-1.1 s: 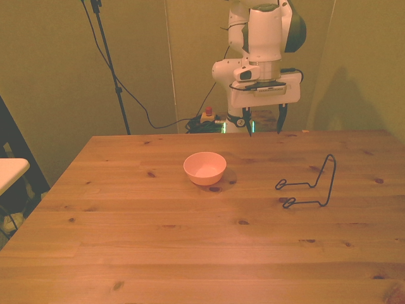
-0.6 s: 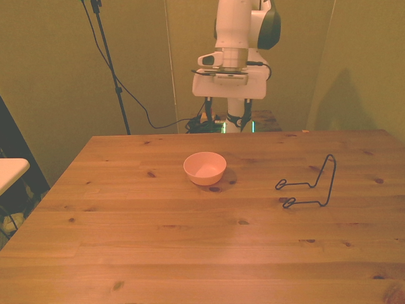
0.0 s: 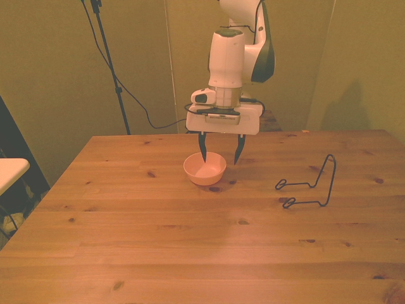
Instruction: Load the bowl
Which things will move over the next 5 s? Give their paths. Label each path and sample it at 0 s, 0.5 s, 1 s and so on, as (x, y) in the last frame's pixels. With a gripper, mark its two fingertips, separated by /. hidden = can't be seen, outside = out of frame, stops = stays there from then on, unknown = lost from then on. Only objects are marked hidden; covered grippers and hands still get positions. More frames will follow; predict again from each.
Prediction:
pink plastic bowl: (205, 168) (205, 168) (205, 168) (208, 168) (213, 166) (261, 149) (292, 155) (301, 163) (306, 168) (310, 172) (310, 175)
robot gripper: (205, 163)/(235, 165) (209, 171)/(236, 173) (218, 173)/(234, 174) (225, 172)/(230, 174) (229, 161)/(234, 166) (278, 138)/(284, 142) (307, 141)/(314, 143) (313, 148)/(320, 147) (316, 152)/(323, 151) (318, 154)/(326, 153) (318, 158)/(325, 157)

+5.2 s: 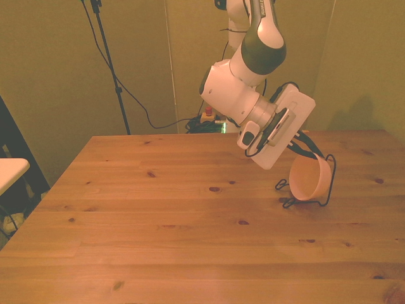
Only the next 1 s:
robot gripper: (318, 160)/(325, 159) (315, 158)/(323, 151) (312, 157)/(321, 144)

